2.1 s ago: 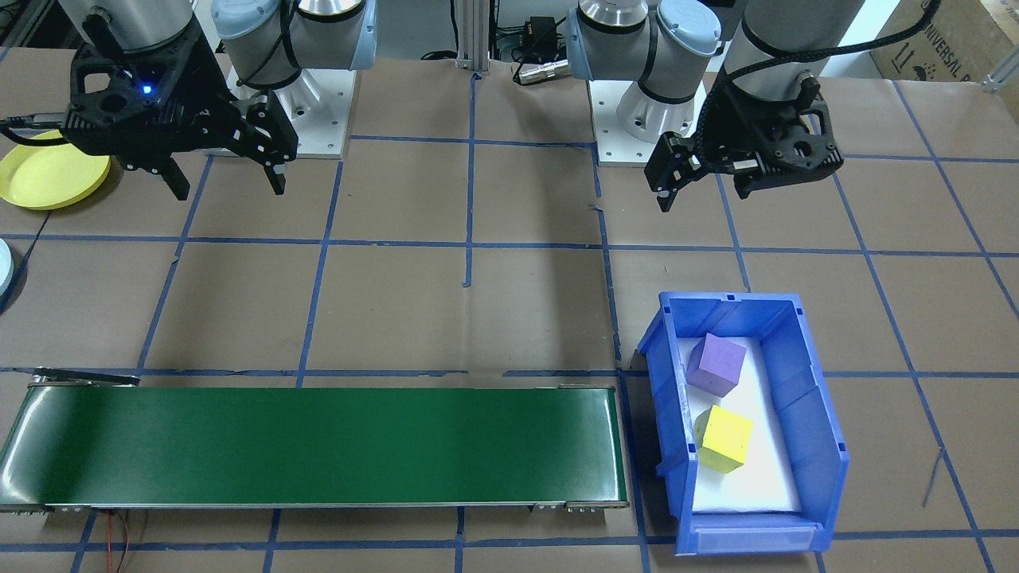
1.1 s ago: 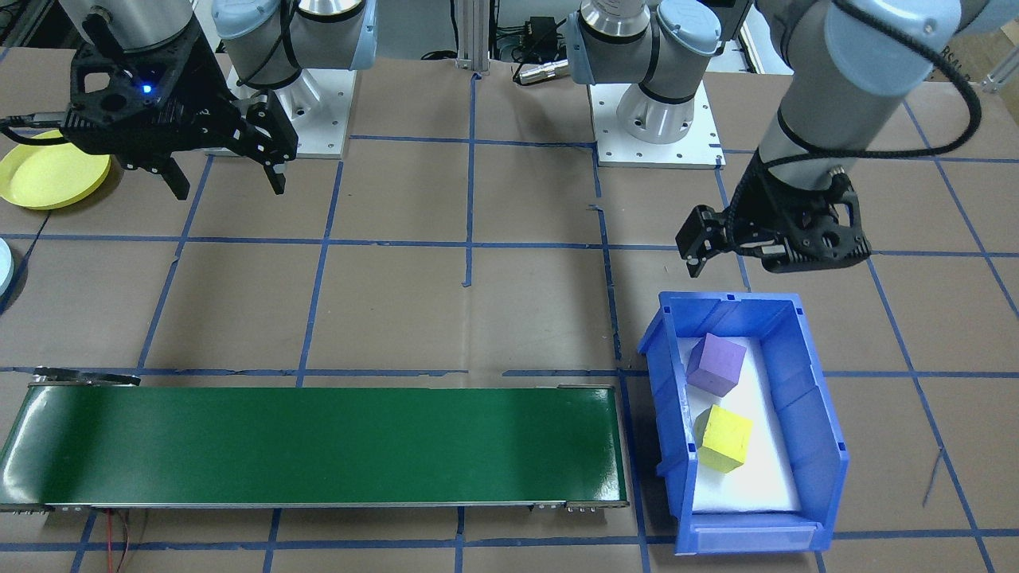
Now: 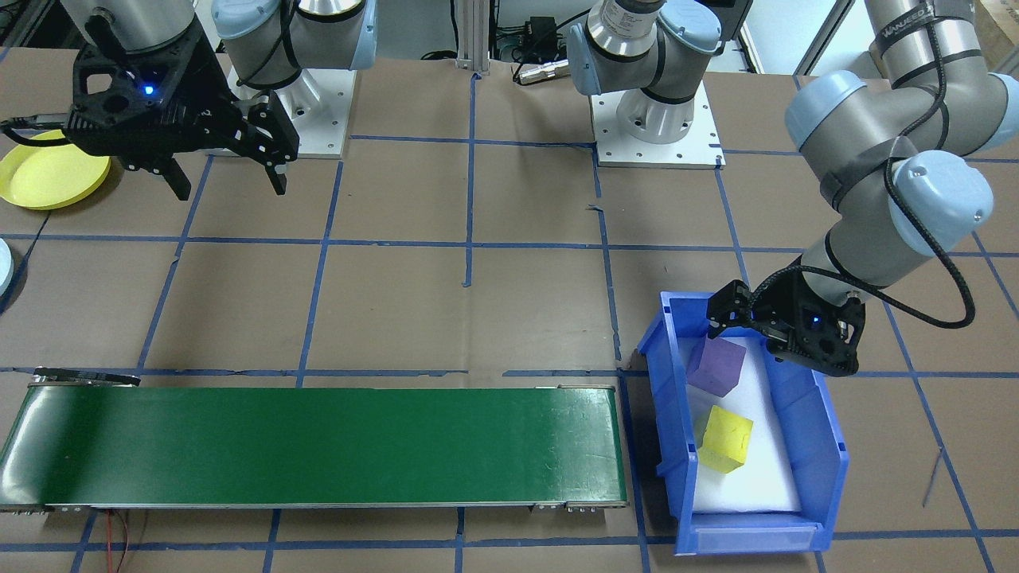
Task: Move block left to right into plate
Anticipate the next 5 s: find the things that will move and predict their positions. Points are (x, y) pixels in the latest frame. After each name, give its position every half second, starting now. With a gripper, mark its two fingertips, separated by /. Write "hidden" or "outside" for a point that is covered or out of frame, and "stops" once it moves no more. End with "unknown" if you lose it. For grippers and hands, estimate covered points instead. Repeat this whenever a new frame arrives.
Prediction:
purple cube: (715, 364) (715, 364) (715, 364) (719, 367) (736, 377) (731, 390) (676, 412) (625, 430) (583, 443) (550, 450) (526, 450)
robot's left gripper: (778, 355)/(715, 335) (773, 364)/(713, 339) (768, 382)/(709, 360) (742, 372)/(694, 355) (722, 371)/(705, 365) (781, 382)/(759, 376) (732, 377)/(707, 373) (630, 441)/(599, 438) (622, 435)/(558, 431) (648, 419)/(581, 418) (761, 401)/(688, 400)

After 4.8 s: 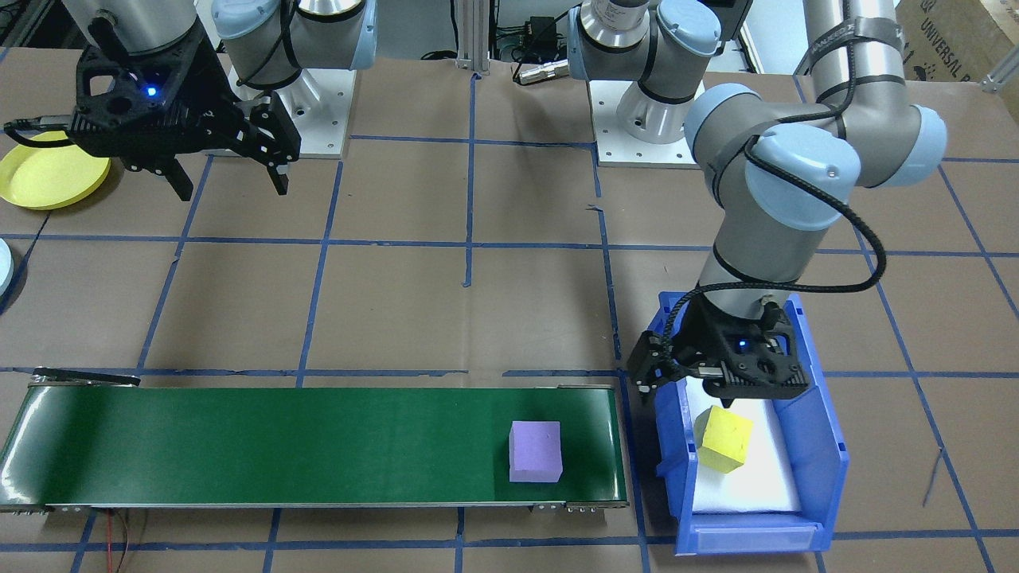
purple cube: (535, 450) (509, 450) (483, 450) (457, 450) (431, 450) (406, 450) (381, 450) (356, 450) (329, 450) (303, 450) (277, 450)
robot's left gripper: (722, 404)/(648, 403) (796, 409)/(723, 404) (789, 429)/(720, 413) (779, 442)/(713, 415) (768, 441)/(706, 411) (751, 437)/(692, 407) (765, 441)/(704, 410) (774, 440)/(714, 409) (770, 437)/(710, 406) (766, 436)/(706, 406) (762, 440)/(705, 411)
robot's right gripper: (281, 190)/(193, 195) (281, 190)/(192, 196) (281, 190)/(193, 196) (281, 191)/(193, 197) (280, 192)/(192, 199) (278, 193)/(191, 199) (278, 194)/(190, 200) (277, 194)/(190, 200) (275, 195)/(187, 201) (215, 243)/(129, 244) (167, 363)/(88, 363)

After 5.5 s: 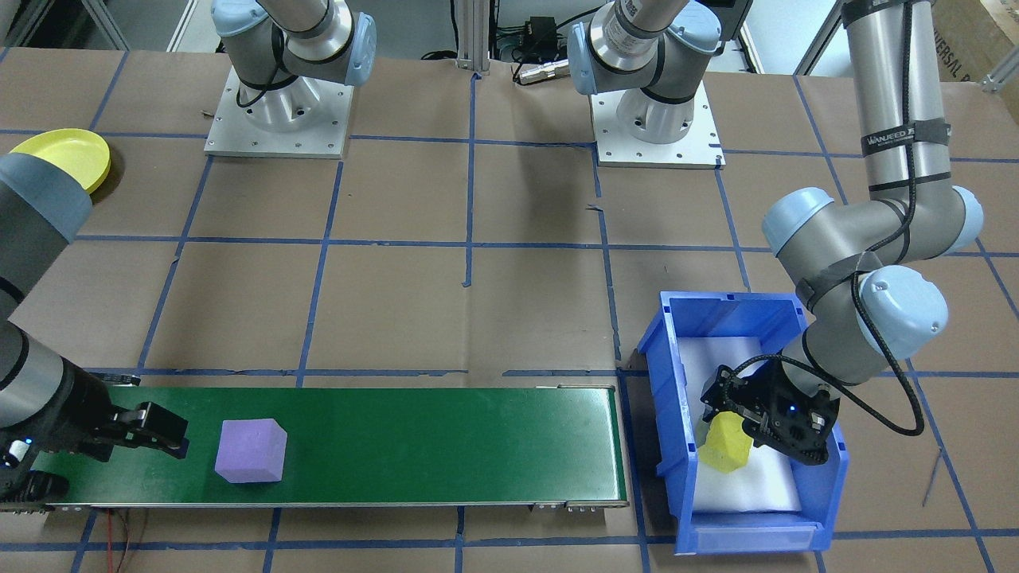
purple cube: (250, 450) (223, 451) (198, 453) (178, 455) (161, 457) hidden hidden hidden hidden hidden hidden
yellow cube: (726, 439) (743, 436) (728, 434) (653, 433) (586, 433) (571, 446) (555, 457) (528, 457) (502, 457) (477, 457) (451, 457)
robot's left gripper: (747, 440)/(713, 423) (755, 443)/(720, 427) (774, 414)/(731, 399) (664, 396)/(625, 379) (618, 429)/(568, 408) (640, 442)/(574, 420) (682, 397)/(610, 379) (800, 266)/(722, 261) (814, 228)/(736, 225) (776, 232)/(696, 223) (774, 222)/(694, 213)
robot's right gripper: (186, 449)/(115, 452) (215, 466)/(153, 470) (233, 443)/(174, 446) (220, 452)/(174, 455) (167, 461)/(151, 461) (25, 444)/(5, 444) outside outside outside outside (61, 372)/(0, 370)

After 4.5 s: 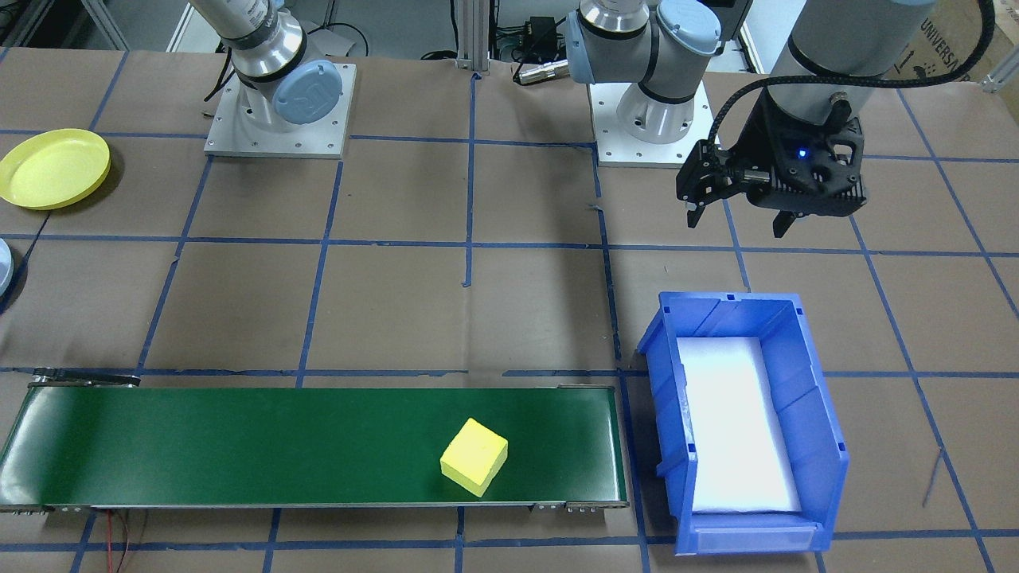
yellow cube: (474, 457) (448, 457) (421, 457) (396, 457) (372, 457) (346, 457) (321, 457) (297, 457) (272, 457) (246, 457) (215, 451)
robot's right gripper: outside (75, 382)/(15, 381) (196, 445)/(136, 444) (224, 459)/(167, 459) (228, 464)/(175, 457) (239, 465)/(189, 458) (244, 466)/(196, 458) (247, 466)/(200, 457) (249, 466)/(202, 456) (253, 466)/(206, 456) (247, 470)/(219, 463)

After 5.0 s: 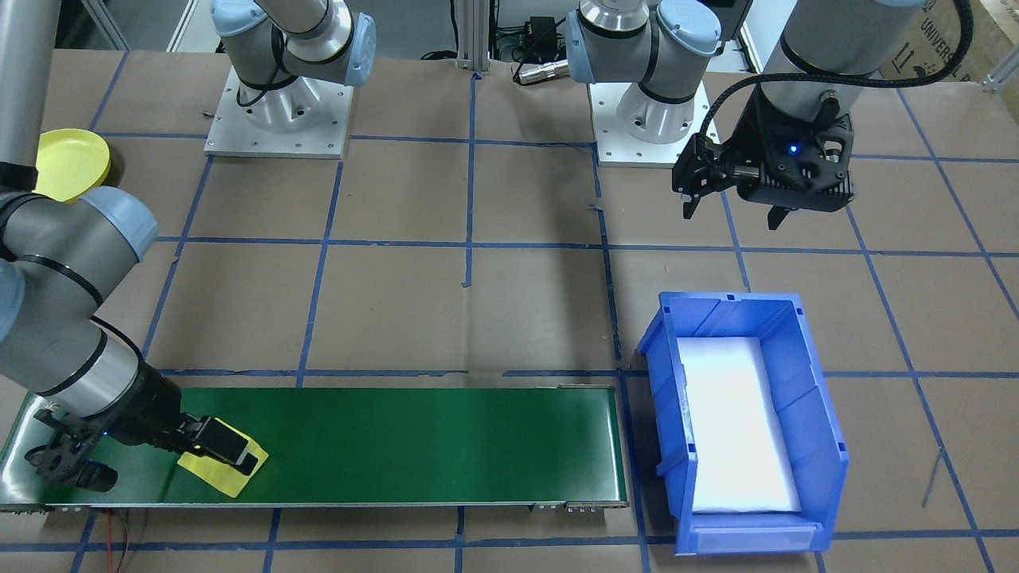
yellow cube: (223, 457) (130, 388) (44, 320) (37, 248) (30, 176) (31, 132) (50, 147) (67, 161) stops
robot's left gripper: (769, 224)/(690, 214) (768, 224)/(689, 214) (767, 224)/(688, 214) (765, 224)/(687, 214) (765, 224)/(686, 214) (765, 224)/(686, 214) (765, 224)/(686, 214) (764, 224)/(686, 214) (764, 224)/(686, 214) (763, 225)/(684, 214) (731, 228)/(655, 216)
robot's right gripper: (250, 469)/(218, 462) (184, 463)/(173, 461) (44, 333)/(30, 332) outside (16, 147)/(4, 143) (36, 145)/outside (12, 154)/outside (18, 188)/outside (167, 189)/(90, 163) (290, 161)/(208, 147) (300, 165)/(218, 153)

